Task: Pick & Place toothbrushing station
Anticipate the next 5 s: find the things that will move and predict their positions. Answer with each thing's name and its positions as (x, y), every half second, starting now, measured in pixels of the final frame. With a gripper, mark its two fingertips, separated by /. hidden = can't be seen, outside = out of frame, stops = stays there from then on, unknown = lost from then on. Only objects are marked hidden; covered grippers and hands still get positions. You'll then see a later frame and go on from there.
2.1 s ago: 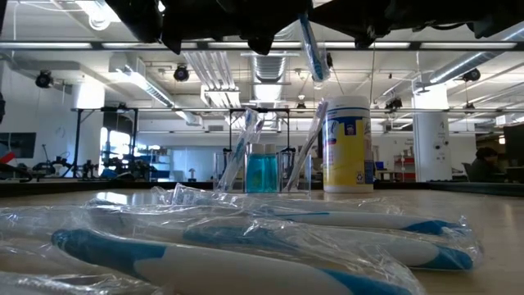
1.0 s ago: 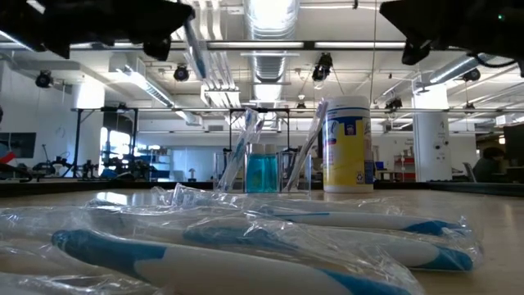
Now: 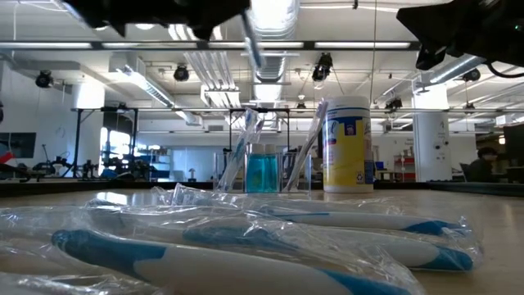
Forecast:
wrapped blue and white toothbrush: (246, 20) (286, 94) (293, 136) (297, 145) (301, 147) stops
robot's left gripper: (250, 6)/(250, 5) (300, 88)/(301, 87) (302, 136)/(303, 136) (299, 140)/(301, 140) (297, 127)/(302, 126) (260, 35)/(256, 28) (179, 13)/(179, 13) (160, 56)/(160, 56) (156, 73)/(156, 73) (152, 91)/(152, 91) (153, 93)/(152, 91)
robot's right gripper: (397, 13)/(397, 13) (397, 13)/(397, 14) (397, 13)/(397, 14) (397, 13)/(397, 13) (397, 13)/(397, 13) (396, 17)/(396, 17) (396, 17)/(396, 17) (396, 17)/(396, 17) (396, 17)/(396, 18) (394, 22)/(394, 22) (357, 51)/(357, 51)

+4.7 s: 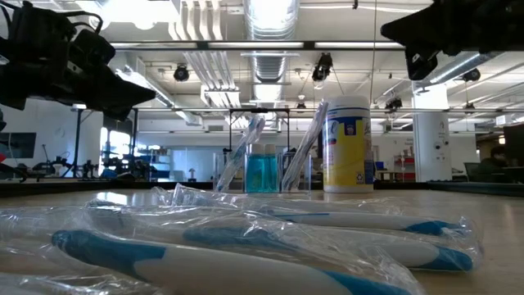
wrapped blue and white toothbrush: (272, 203) (272, 203) (272, 203) (272, 203) (288, 196) (324, 154) (355, 77) (383, 14) (388, 15) (381, 19) (372, 23)
robot's left gripper: (153, 93)/(152, 92) (153, 91)/(152, 91) (153, 92)/(152, 91) (153, 92)/(152, 91) (153, 93)/(152, 93) (153, 92)/(152, 92) (153, 92)/(152, 91) (153, 92)/(153, 91) (153, 91)/(153, 90) (161, 72)/(159, 70) (199, 48)/(195, 38)
robot's right gripper: (379, 31)/(379, 32) (338, 55)/(338, 55) (304, 155)/(303, 156) (297, 230)/(295, 224) (330, 217)/(327, 214) (330, 164)/(330, 164) (342, 32)/(341, 34) (385, 14)/(384, 15) (391, 22)/(390, 22) (381, 32)/(381, 33) (378, 37)/(377, 38)

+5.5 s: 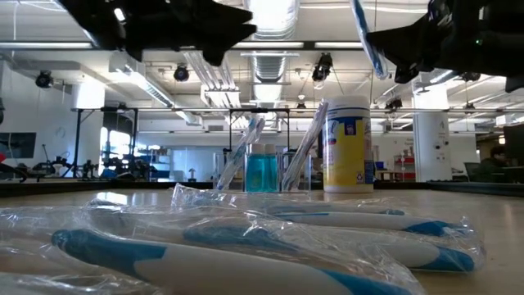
wrapped blue and white toothbrush: (363, 27) (337, 29) (301, 38) (292, 38) (271, 37) (250, 35) (221, 35) (169, 39) (154, 35) (167, 25) (218, 59)
robot's left gripper: (256, 28)/(252, 16) (290, 20)/(285, 6) (295, 32)/(291, 18) (296, 31)/(290, 19) (296, 16)/(295, 15) (285, 18)/(284, 17) (223, 23)/(223, 22) (169, 27)/(168, 25) (151, 24)/(150, 22) (179, 7)/(178, 5) (270, 25)/(270, 24)
robot's right gripper: (364, 39)/(364, 40) (337, 40)/(337, 41) (303, 49)/(303, 50) (295, 50)/(296, 51) (296, 50)/(296, 51) (319, 38)/(319, 46) (373, 36)/(372, 37) (382, 38)/(382, 38) (383, 37)/(382, 37) (381, 40)/(381, 41) (381, 41)/(381, 41)

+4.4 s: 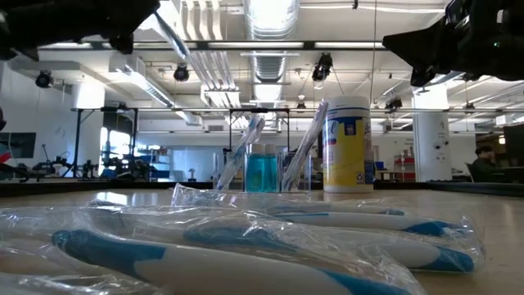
wrapped blue and white toothbrush: (157, 18) (208, 52) (259, 86) (299, 118) (297, 138) (296, 141) stops
robot's left gripper: (167, 14)/(166, 13) (253, 8)/(253, 7) (302, 73)/(303, 73) (306, 119)/(307, 119) (306, 134)/(307, 135) (305, 141)/(305, 141) (304, 144)/(307, 146) (302, 131)/(306, 134) (276, 78)/(277, 78) (207, 42)/(207, 42) (171, 55)/(171, 55)

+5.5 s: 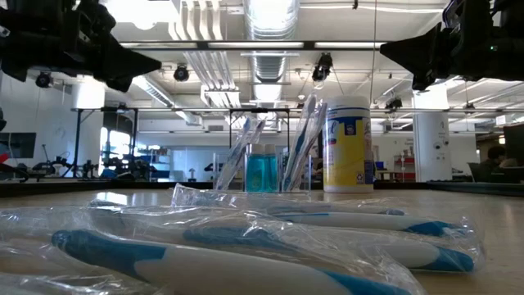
wrapped blue and white toothbrush: (292, 206) (292, 206) (292, 206) (292, 206) (292, 206) (292, 206) (292, 206) (292, 206) (292, 206) (292, 206) (301, 184)
robot's left gripper: (158, 63)/(158, 63) (148, 67)/(147, 67) (147, 80)/(147, 80) stops
robot's right gripper: (379, 49)/(379, 49) (379, 49)/(379, 49) (379, 50)/(378, 50) (365, 48)/(365, 49) (350, 41)/(350, 41) (338, 44)/(338, 45) (325, 48)/(325, 49) (291, 52)/(288, 57) (307, 143)/(298, 147) (311, 221)/(305, 210) (319, 218)/(318, 216)

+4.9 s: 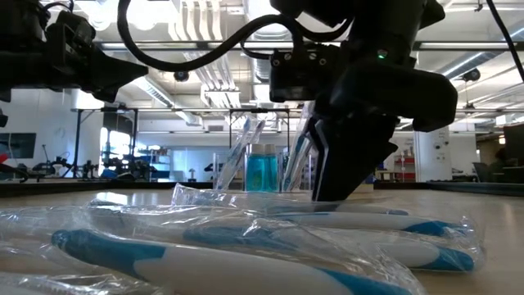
wrapped blue and white toothbrush: (296, 206) (322, 96) (355, 7) (399, 42) (389, 199) (389, 199) (389, 199) (385, 193) (368, 159) (350, 126) (336, 100)
robot's right gripper: (317, 222)/(315, 219) (315, 143)/(315, 143) outside outside (422, 12)/(422, 12) (412, 68)/(407, 71) (400, 136)/(377, 135) (415, 205)/(391, 199) (416, 223)/(402, 218) (401, 210)/(399, 210) (341, 81)/(340, 81)

